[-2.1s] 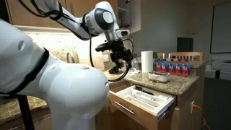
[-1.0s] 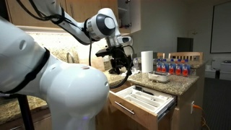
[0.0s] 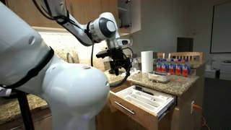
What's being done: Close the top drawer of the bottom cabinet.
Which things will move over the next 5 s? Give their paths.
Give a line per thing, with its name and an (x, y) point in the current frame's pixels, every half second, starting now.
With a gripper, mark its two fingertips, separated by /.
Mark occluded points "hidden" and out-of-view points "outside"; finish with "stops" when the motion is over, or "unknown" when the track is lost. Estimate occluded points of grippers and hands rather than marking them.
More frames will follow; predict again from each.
gripper: (129, 75)/(118, 75) (132, 86)/(121, 84) (139, 90)/(129, 87) (139, 93)/(129, 89) (139, 92)/(129, 89) (135, 95)/(125, 92) (132, 100)/(123, 95) (129, 103)/(121, 98) (129, 107)/(121, 101) (128, 110)/(120, 104) (130, 110)/(121, 104)

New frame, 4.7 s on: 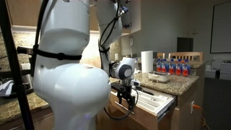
wooden drawer with white cutlery tray: (141, 103) (141, 103) (142, 103) (142, 103) (143, 102) (143, 102) (144, 102) (145, 101) (147, 100) (148, 100) (149, 99)
gripper: (129, 110)/(120, 104) (131, 109)/(122, 104) (132, 108)/(123, 103) (133, 108)/(124, 103) (134, 107)/(124, 102) (134, 106)/(125, 102) (136, 106)/(126, 101) (138, 104)/(128, 100) (140, 103)/(131, 99) (141, 102)/(132, 98) (143, 101)/(135, 98)

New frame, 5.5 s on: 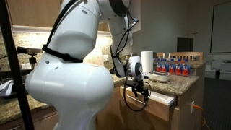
wooden drawer with white cutlery tray: (151, 99) (152, 98) (152, 98) (153, 97) (153, 97) (154, 97) (156, 96) (157, 95) stops
gripper: (145, 101)/(137, 98) (146, 101)/(138, 98) (148, 100)/(139, 97) (149, 100)/(140, 97) (149, 99)/(141, 96) (151, 98)/(142, 95) (153, 95)/(144, 92) (154, 93)/(146, 91) (155, 92)/(147, 90) stops

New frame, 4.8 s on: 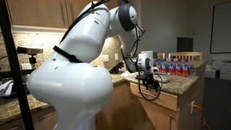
gripper: (157, 92)/(148, 90) (156, 92)/(147, 90) (151, 94)/(142, 91) (151, 97)/(142, 95) (150, 100)/(142, 97) (153, 98)/(145, 96) (154, 97)/(146, 94) (149, 101)/(141, 98) (142, 104)/(135, 100) (140, 105)/(132, 102) (139, 102)/(130, 99)

